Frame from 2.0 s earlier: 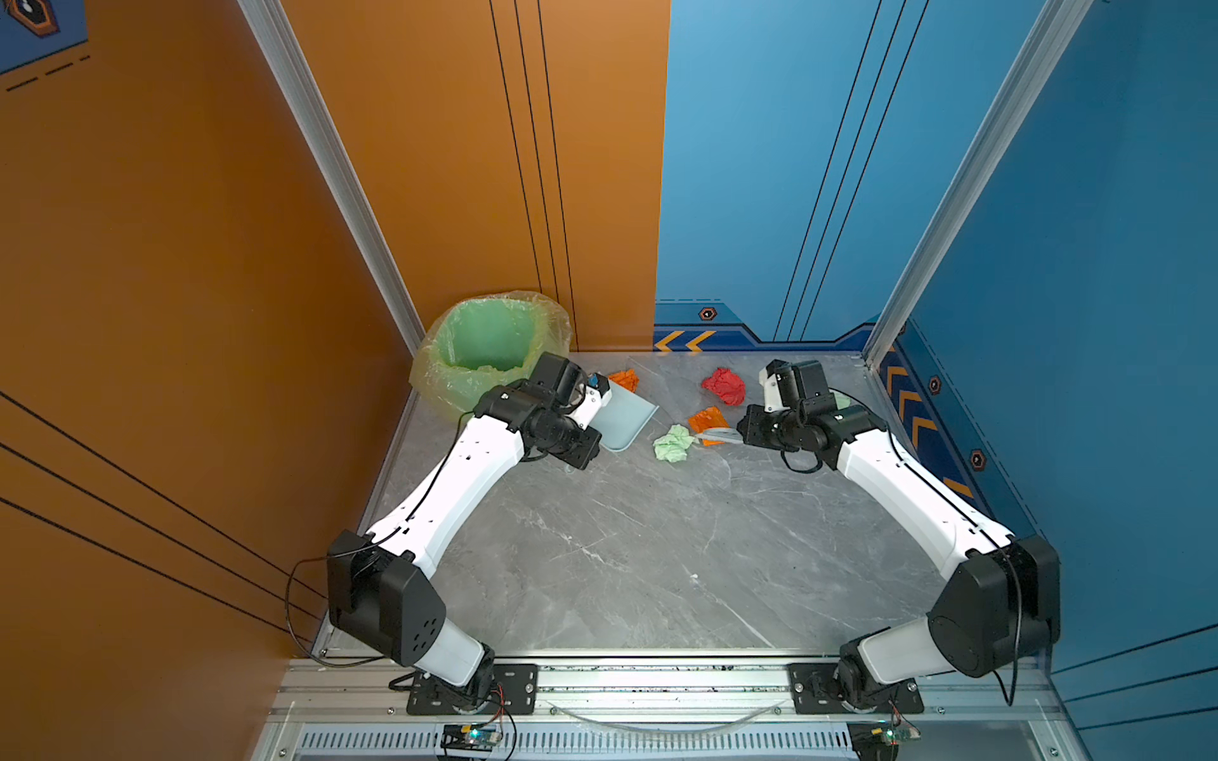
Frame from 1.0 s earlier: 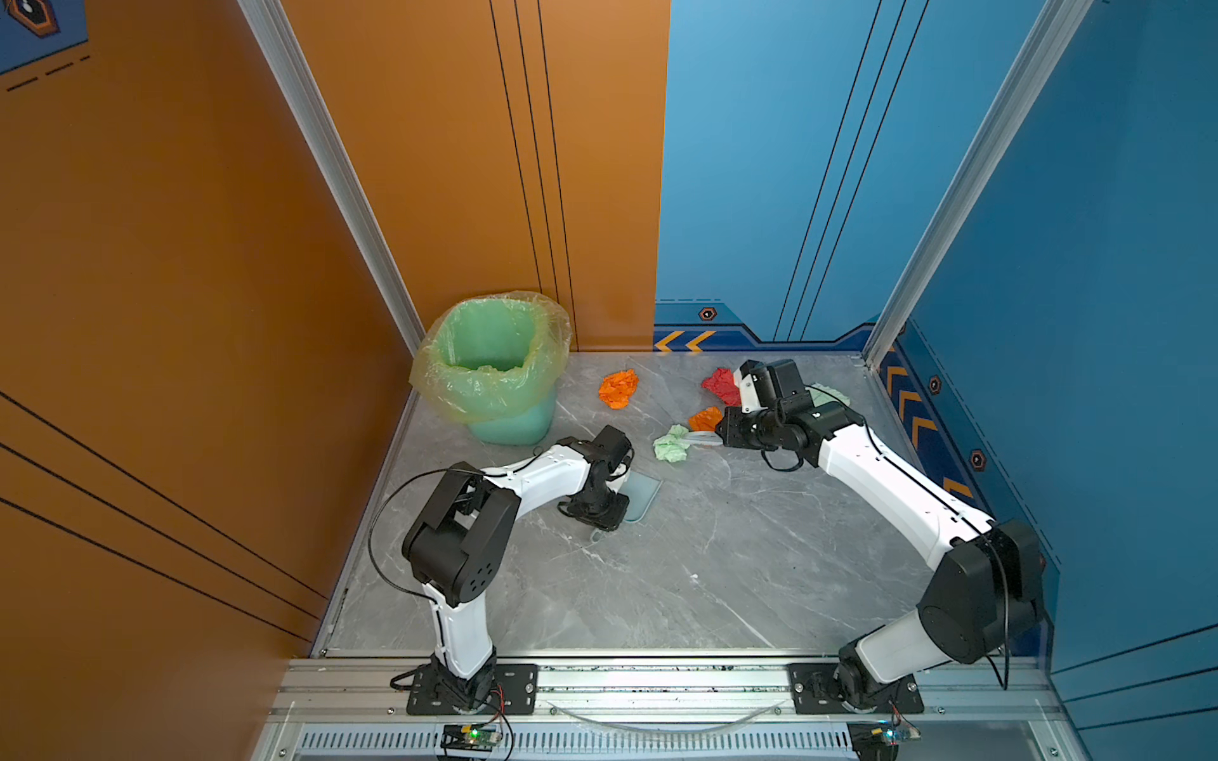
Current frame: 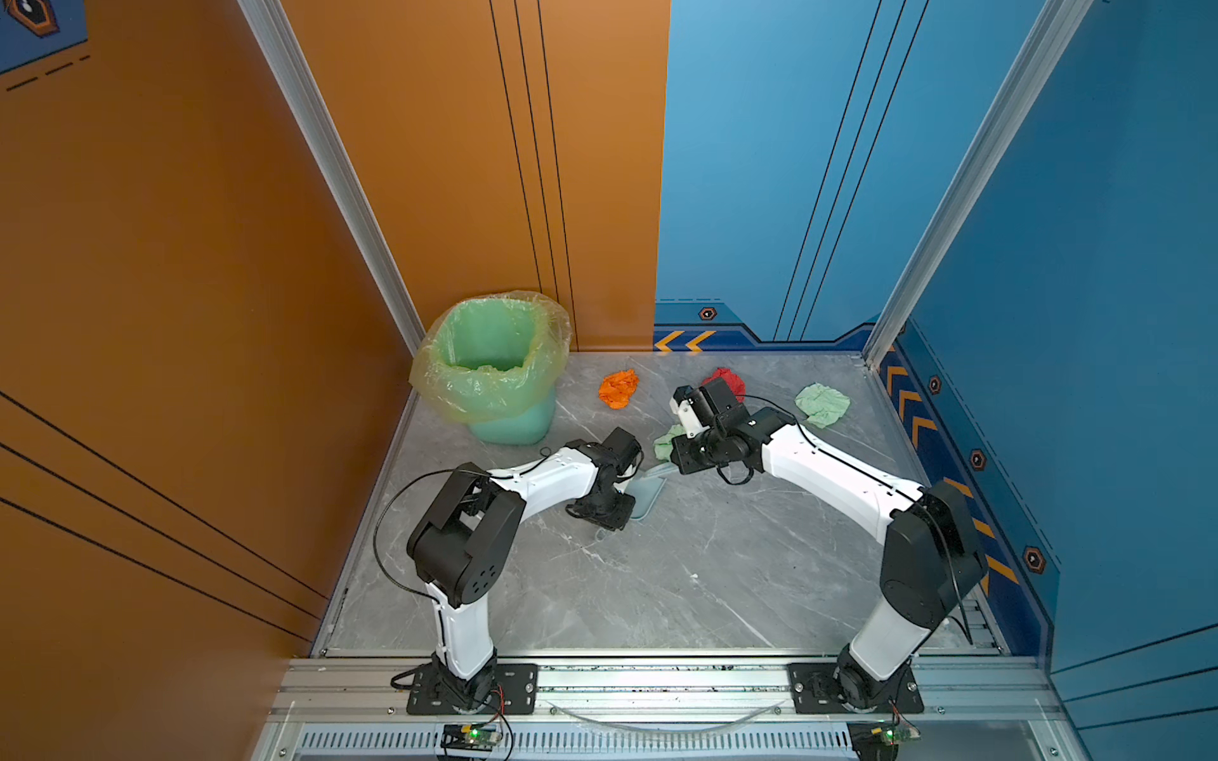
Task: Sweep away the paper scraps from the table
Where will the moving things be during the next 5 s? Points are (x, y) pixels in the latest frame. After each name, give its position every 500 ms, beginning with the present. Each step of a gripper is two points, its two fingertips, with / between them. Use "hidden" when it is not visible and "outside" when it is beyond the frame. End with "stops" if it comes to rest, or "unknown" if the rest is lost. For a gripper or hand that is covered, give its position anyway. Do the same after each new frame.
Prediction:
small hand brush: (666, 472) (661, 478) (660, 481) (660, 482) (659, 483) (658, 483) (658, 483) (658, 483) (657, 483) (657, 472) (655, 428)
robot's right gripper: (673, 458)/(681, 456) (672, 468)/(679, 465) (671, 470)/(678, 468) (671, 470)/(678, 467) (671, 471)/(678, 469) (671, 471)/(678, 469) (671, 472)/(678, 469) (671, 472)/(678, 470) (670, 473)/(678, 470) (665, 464)/(673, 462) (668, 419)/(675, 418)

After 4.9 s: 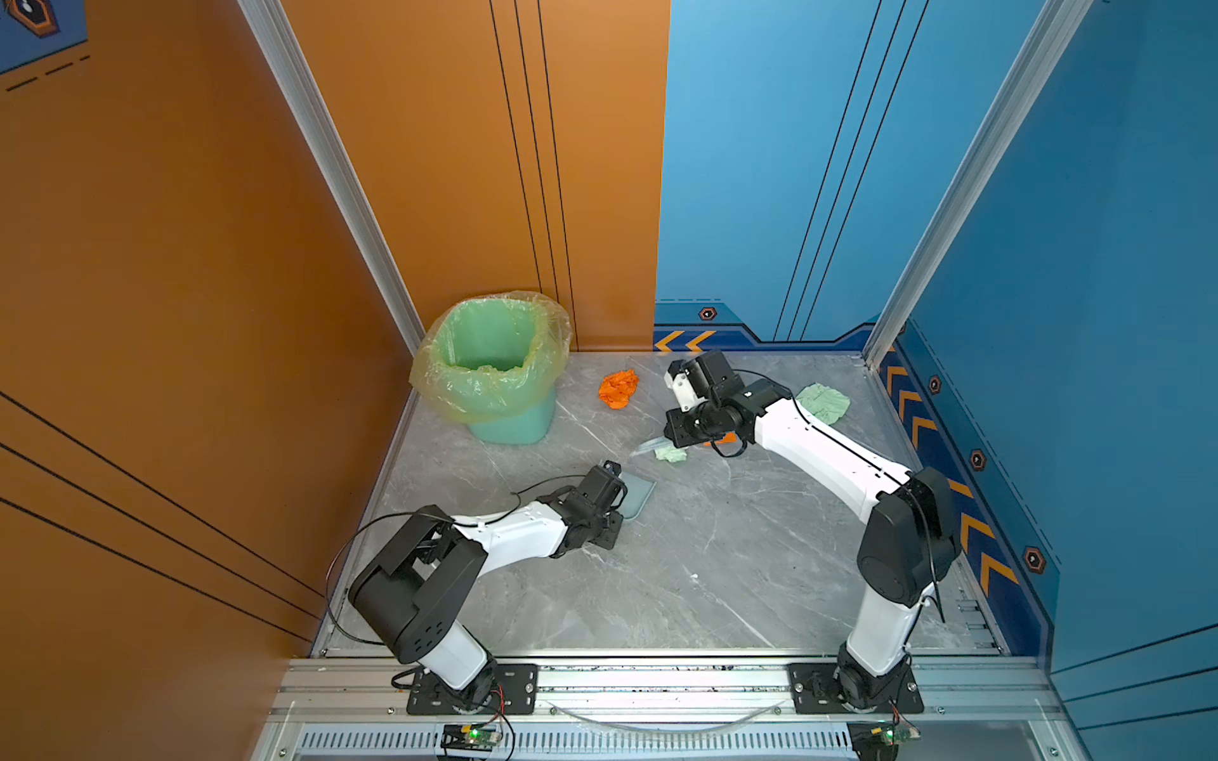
pale blue dustpan: (626, 495) (619, 497) (612, 488) (607, 483) (607, 483) (607, 483) (607, 483) (612, 486) (614, 484) (616, 480) (612, 465)
small hand brush: (657, 443) (649, 382) (637, 377) (628, 382) (629, 404) (641, 407) (642, 411) (641, 437) (645, 443) (650, 443) (667, 434)
orange paper scrap: (619, 388) (618, 388) (617, 389) (616, 391) (617, 403) (624, 428) (626, 433) (626, 454) (624, 462) (622, 466) (616, 456)
robot's left gripper: (600, 521)/(609, 525) (590, 524)/(599, 527) (584, 505)/(593, 508) (582, 509)/(591, 511) (582, 509)/(591, 511) (581, 509)/(590, 511) (581, 510)/(590, 512) (585, 517)/(594, 519) (589, 516)/(598, 518) (593, 514)/(602, 517) (591, 497)/(600, 500)
robot's right gripper: (667, 434)/(674, 432) (658, 367)/(666, 367) (649, 372)/(656, 372) (640, 371)/(647, 370) (637, 401)/(643, 399) (651, 405)/(658, 402) (651, 393)/(658, 391) (654, 425)/(661, 423) (647, 451)/(654, 447) (645, 458)/(652, 453) (677, 412)/(684, 408)

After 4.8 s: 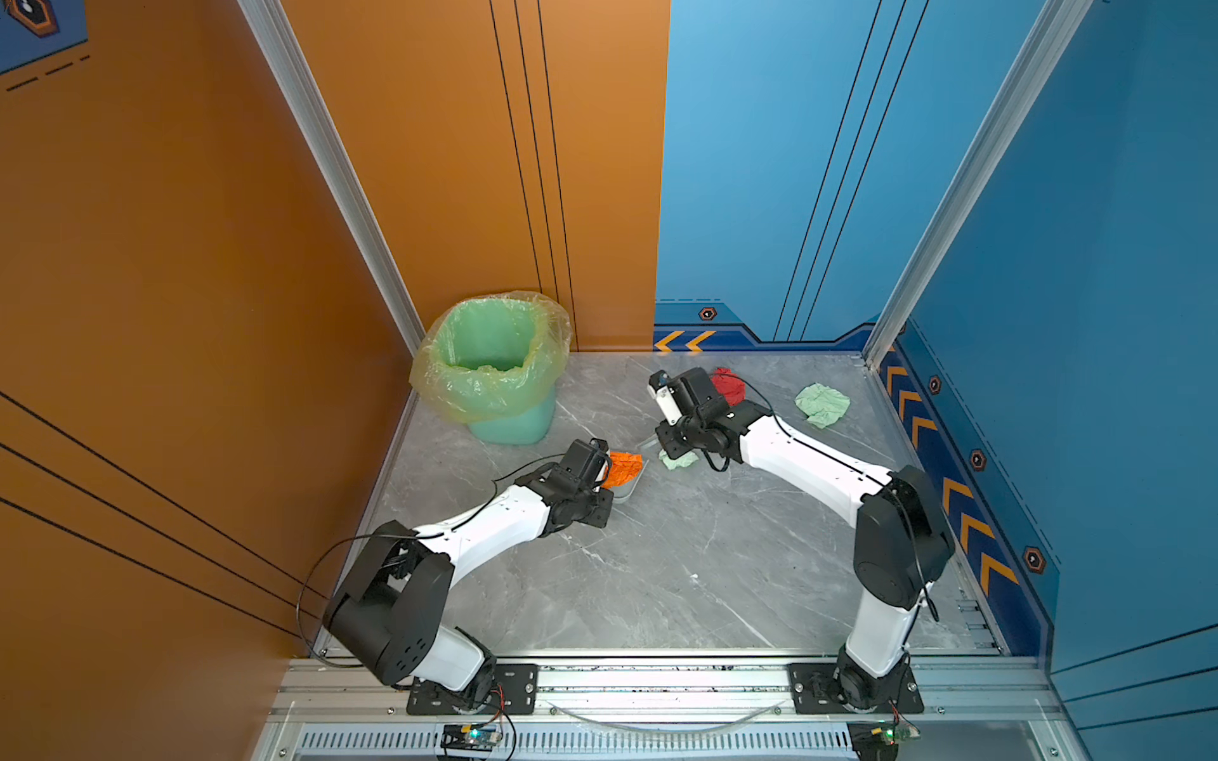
pale blue dustpan: (617, 478) (606, 445) (591, 410) (554, 375) (500, 348) (476, 331) (459, 318) (455, 307) stops
small hand brush: (653, 443) (689, 421) (708, 416) (710, 425) (708, 428) (706, 431) stops
orange paper scrap: (620, 468) (609, 438) (592, 404) (556, 368) (503, 339) (484, 326) (474, 318) (456, 306) (463, 304) stops
robot's left gripper: (594, 503)/(603, 506) (583, 479)/(592, 481) (565, 446)/(576, 448) (527, 412)/(539, 414) (472, 384)/(484, 385) (449, 364)/(461, 366) (444, 357)/(456, 360) (438, 346)/(448, 352) (445, 337)/(453, 345) stops
robot's right gripper: (663, 434)/(670, 430) (707, 395)/(715, 392) (719, 416)/(727, 414) (718, 420)/(725, 418) (716, 422)/(723, 420) (714, 427)/(722, 425) stops

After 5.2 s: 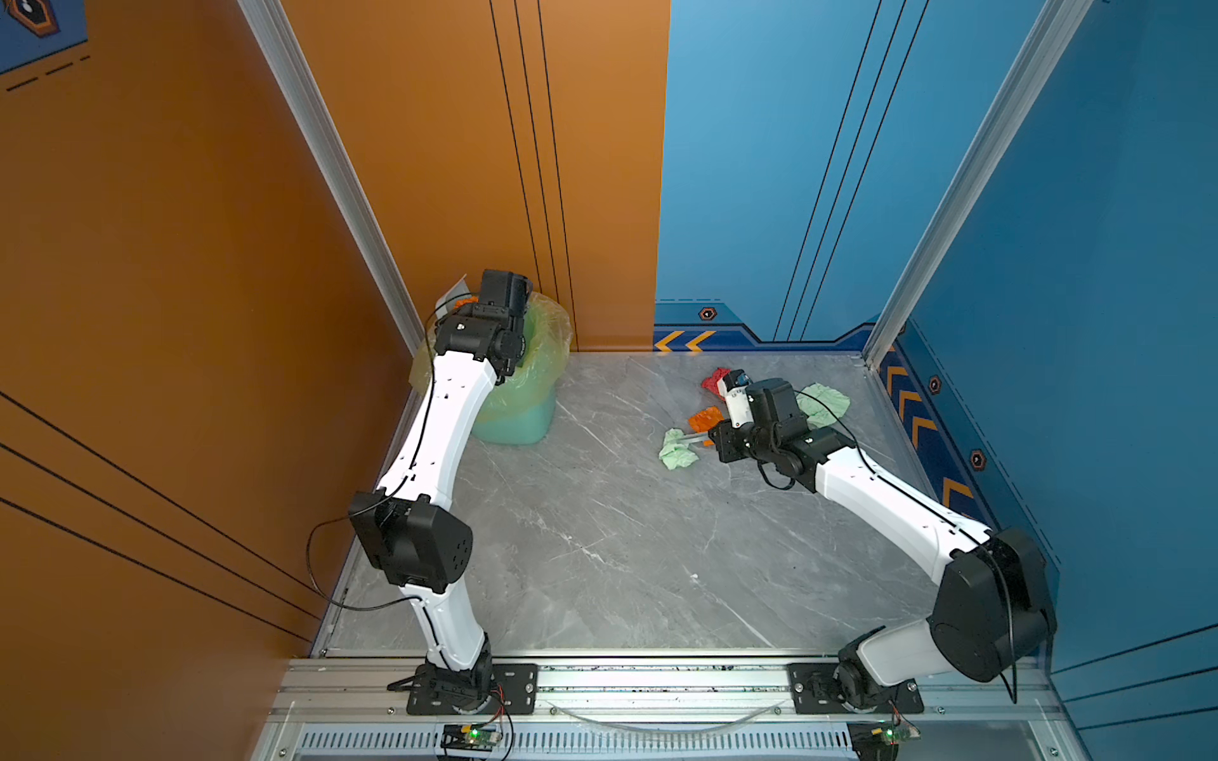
pale blue dustpan: (461, 306) (462, 308) (465, 311) (469, 314) (474, 303) (493, 287) (533, 310) (572, 365) (608, 422) (629, 480) (636, 511)
robot's left gripper: (441, 333)/(447, 342) (442, 334)/(447, 344) (442, 336)/(447, 346) (444, 338)/(447, 348) (444, 327)/(449, 337) (456, 314)/(466, 322) (510, 347)/(521, 352) (562, 410)/(571, 412) (589, 455)/(598, 457) (601, 512)/(609, 515) (608, 539)/(616, 543)

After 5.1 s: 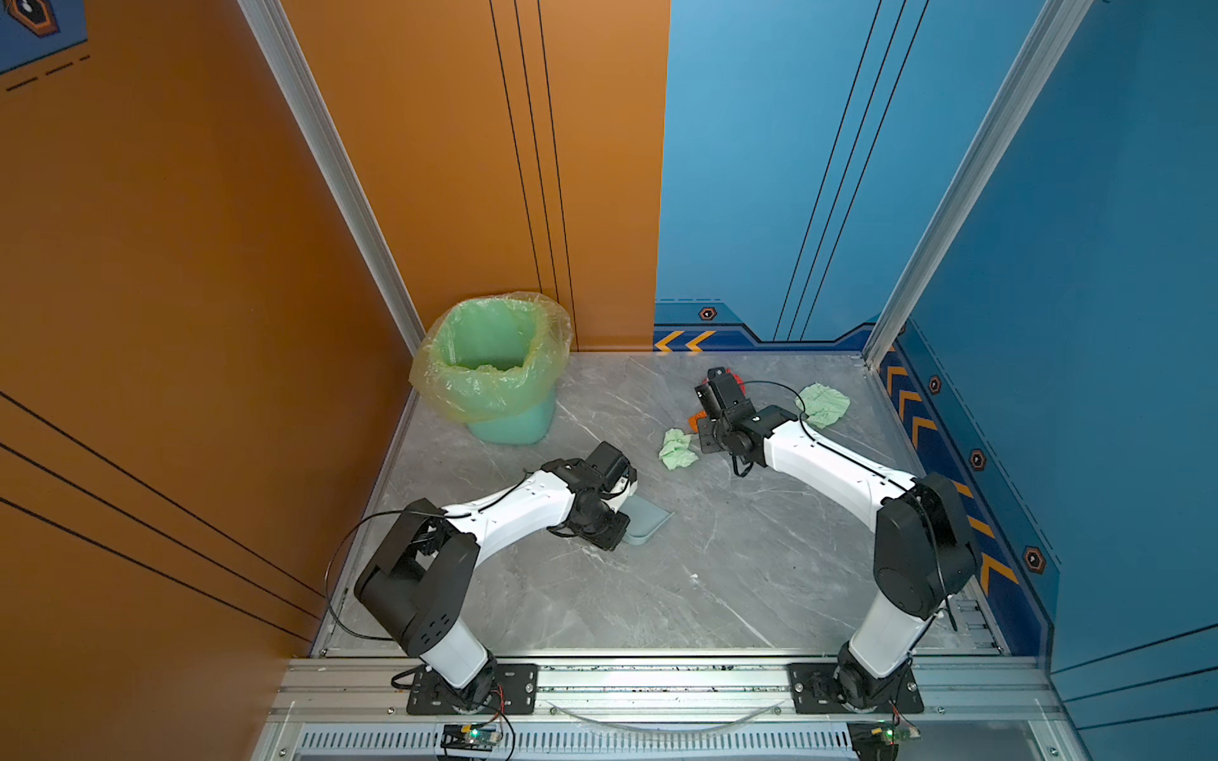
pale blue dustpan: (638, 517) (641, 514) (645, 510) (645, 510) (645, 510) (649, 508) (657, 489) (632, 426) (584, 373) (509, 336) (479, 326)
small hand brush: (700, 439) (687, 453) (681, 476) (679, 459) (674, 470) (676, 485) (708, 439) (735, 432) (731, 436) stops
light green paper scrap: (678, 449) (674, 451) (662, 470) (657, 478) (650, 495) (651, 504) (657, 483) (628, 424) (584, 375) (517, 348) (493, 338)
robot's left gripper: (609, 538)/(617, 542) (613, 531)/(621, 535) (616, 530)/(624, 534) (615, 529)/(623, 534) (616, 528)/(624, 533) (622, 526)/(631, 530) (624, 507)/(632, 512) (597, 454)/(606, 459) (552, 409)/(563, 413) (485, 378)/(497, 382) (433, 365)/(445, 369)
robot's right gripper: (716, 429)/(724, 427) (701, 441)/(709, 438) (688, 468)/(696, 464) (700, 436)/(707, 433) (682, 460)/(690, 457) (686, 476)/(693, 473) (717, 432)/(724, 430) (750, 425)/(758, 424) (747, 429)/(755, 428) stops

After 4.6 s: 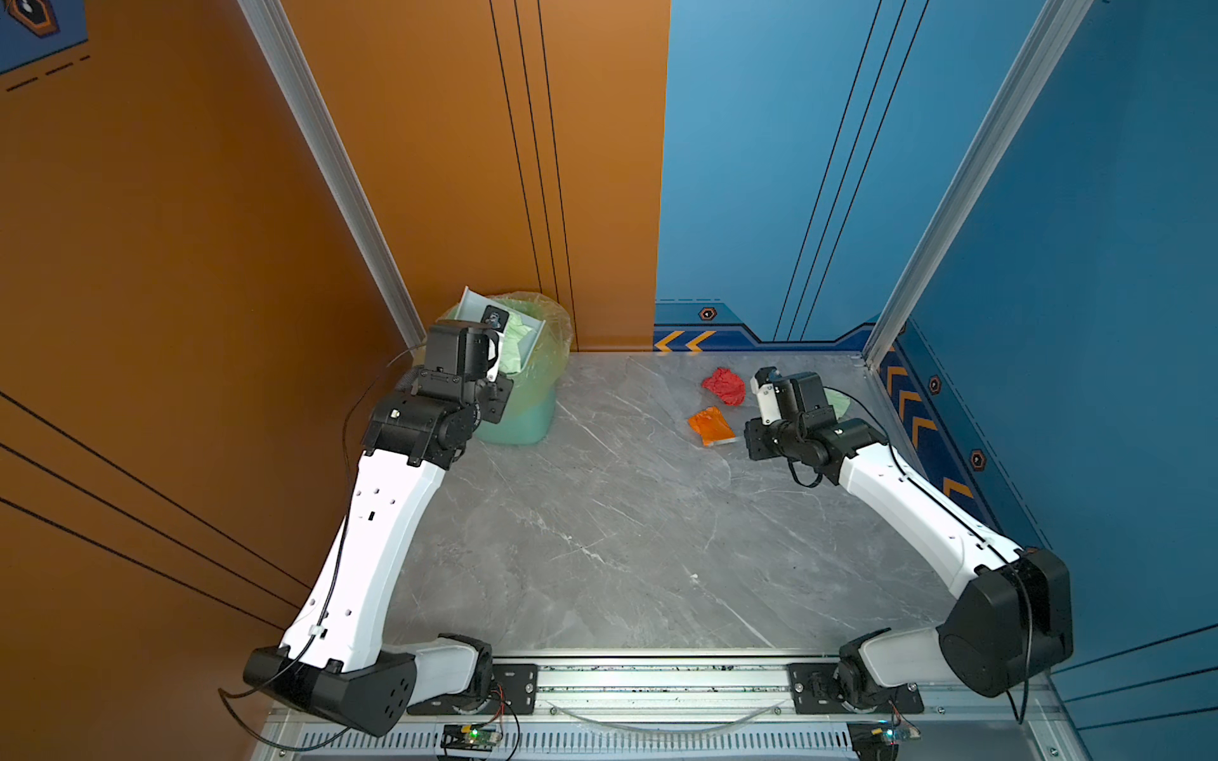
pale blue dustpan: (499, 331) (476, 325) (457, 318) (457, 310) (459, 306) (461, 302) (466, 296) (481, 271) (519, 252) (621, 333) (653, 420)
light green paper scrap: (508, 344) (491, 337) (476, 331) hidden hidden hidden hidden hidden hidden hidden hidden
robot's left gripper: (473, 374)/(485, 378) (431, 365)/(443, 370) (432, 353)/(442, 359) (434, 342)/(442, 350) (433, 334)/(440, 343) (433, 327)/(438, 337) (436, 317)/(441, 327) (454, 299)/(461, 308) (489, 282)/(497, 292) (588, 351)/(595, 360) (618, 444)/(626, 450)

